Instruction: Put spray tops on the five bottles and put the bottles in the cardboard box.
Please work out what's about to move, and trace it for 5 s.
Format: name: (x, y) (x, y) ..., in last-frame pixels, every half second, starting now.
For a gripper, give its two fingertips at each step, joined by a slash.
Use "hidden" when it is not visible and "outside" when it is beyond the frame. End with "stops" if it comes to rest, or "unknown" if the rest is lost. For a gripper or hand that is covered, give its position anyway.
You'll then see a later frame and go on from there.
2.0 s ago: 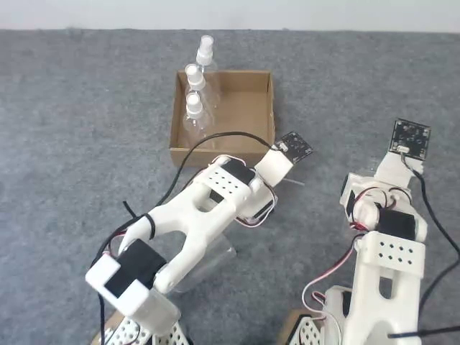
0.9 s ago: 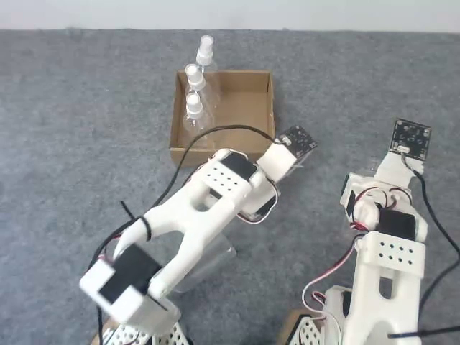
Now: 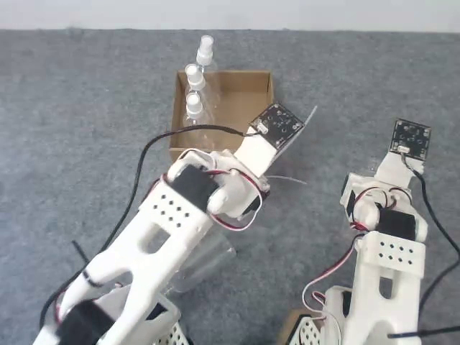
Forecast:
white spray top with tube: (267, 165) (217, 134) (154, 131) (98, 155) (101, 174) (102, 185) (104, 189) (106, 193) (108, 196) (111, 199) (113, 201)
left gripper: (250, 172)/(262, 181) (206, 152)/(221, 155) (150, 150)/(166, 146) (103, 171)/(115, 160) (107, 187)/(117, 176) (108, 198)/(116, 186) (109, 200)/(116, 188) (111, 202)/(117, 190) (112, 203)/(118, 191) (104, 202)/(114, 186) (95, 201)/(110, 181)

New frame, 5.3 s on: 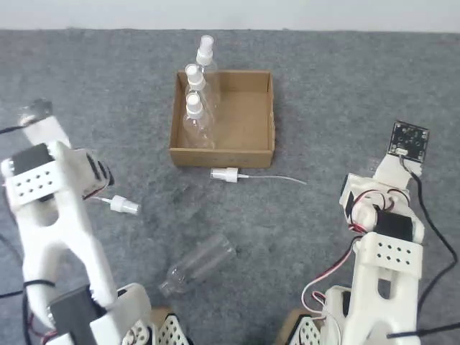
white spray top with tube: (114, 203) (114, 203) (114, 203) (114, 203) (114, 203) (116, 199) (117, 197) (117, 197) (116, 197) (110, 194) (93, 180)
left gripper: (89, 201)/(107, 178) (83, 187)/(110, 197) (111, 188)/(115, 217) (121, 190)/(120, 217) (124, 194)/(126, 216) (120, 189)/(127, 205) (119, 188)/(128, 201) (119, 188)/(129, 204) (118, 188)/(127, 204) (112, 184)/(121, 197) (92, 166)/(107, 176)

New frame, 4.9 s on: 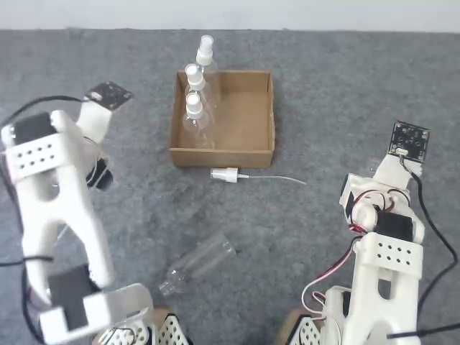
white spray top with tube: (92, 185) (99, 168) (101, 158) (106, 145) (133, 136) (161, 126) (182, 122) (192, 125) (202, 128) (206, 129) (203, 127)
clear plastic bottle: (367, 191) (364, 192) (353, 190) (336, 186) (317, 189) (298, 192) (284, 194) (276, 195) (268, 196) (262, 196) (258, 195)
left gripper: (92, 170)/(106, 181) (95, 157)/(111, 163) (93, 151)/(110, 149) (94, 139)/(113, 132) (119, 129)/(142, 123) (144, 118)/(170, 115) (163, 113)/(191, 111) (173, 116)/(201, 114) (183, 120)/(211, 118) (188, 120)/(216, 118) (185, 116)/(212, 114)
right gripper: (348, 189)/(385, 196) (346, 184)/(382, 192) (337, 177)/(371, 182) (319, 178)/(353, 178) (299, 182)/(333, 178) (280, 186)/(313, 178) (265, 190)/(297, 178) (256, 191)/(288, 178) (248, 192)/(279, 177) (241, 192)/(272, 176) (237, 192)/(267, 175)

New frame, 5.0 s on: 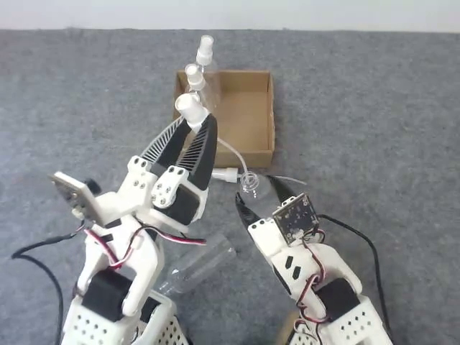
white spray top with tube: (203, 127) (204, 129) (205, 131) (212, 139) (220, 148) (228, 160) (235, 172) (241, 181) (241, 181) (241, 181) (240, 184)
left gripper: (185, 116)/(212, 114) (184, 121)/(211, 117) (183, 125)/(210, 119) (193, 133)/(218, 130) (204, 141)/(228, 142) (211, 150)/(238, 153) (219, 158)/(247, 164) (226, 165)/(257, 175) (226, 166)/(264, 181) (225, 169)/(263, 183) (208, 162)/(244, 175)
right gripper: (237, 192)/(267, 175) (237, 192)/(267, 175) (237, 192)/(267, 175) (237, 192)/(267, 175) (236, 192)/(266, 174) (233, 190)/(262, 171) (229, 188)/(258, 168) (226, 186)/(254, 165) (226, 186)/(254, 165) (226, 187)/(254, 165) (228, 191)/(254, 168)

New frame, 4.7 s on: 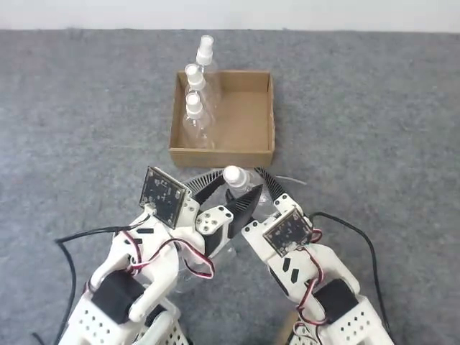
white spray top with tube: (242, 183) (238, 184) (237, 184) (243, 187) (241, 188) (239, 187) (239, 187) (240, 187) (240, 185) (232, 188) (242, 201)
clear plastic bottle: (256, 196) (257, 196) (257, 196) (259, 200) (259, 201) (257, 200) (257, 200) (258, 200) (259, 198) (250, 198) (242, 192)
left gripper: (226, 170)/(263, 184) (196, 157)/(231, 170) (207, 157)/(226, 165) (226, 157)/(243, 165) (229, 157)/(247, 165) (225, 160)/(255, 176) (211, 157)/(245, 171) (172, 149)/(208, 155) (159, 144)/(191, 144) (162, 142)/(193, 142) (197, 159)/(227, 167)
right gripper: (227, 188)/(254, 167) (228, 193)/(254, 169) (228, 192)/(254, 169) (230, 196)/(257, 172) (229, 196)/(255, 173) (230, 197)/(256, 175) (230, 197)/(256, 175) (231, 196)/(257, 174) (229, 193)/(256, 171) (220, 196)/(247, 172) (220, 196)/(246, 172)

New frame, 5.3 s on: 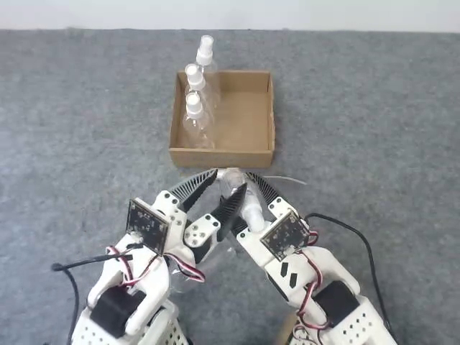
white spray top with tube: (249, 209) (260, 205) (271, 201) (280, 199) (292, 194) (290, 168) (276, 137) (255, 104) (244, 80) (242, 73) (249, 70)
clear plastic bottle: (238, 189) (252, 189) (266, 190) (278, 191) (290, 182) (287, 159) (275, 136) (257, 112) (245, 92) (243, 87) (249, 86)
left gripper: (218, 169)/(247, 183) (180, 168)/(209, 175) (141, 167)/(170, 167) (107, 169)/(131, 164) (102, 172)/(110, 170) (102, 172)/(106, 171) stops
right gripper: (220, 196)/(246, 172) (233, 192)/(260, 171) (246, 188)/(274, 170) (257, 187)/(285, 171) (268, 177)/(298, 162) (266, 155)/(299, 140) (255, 132)/(290, 118) (240, 107)/(272, 98) (231, 92)/(261, 83) (229, 89)/(259, 82) (235, 85)/(265, 80)

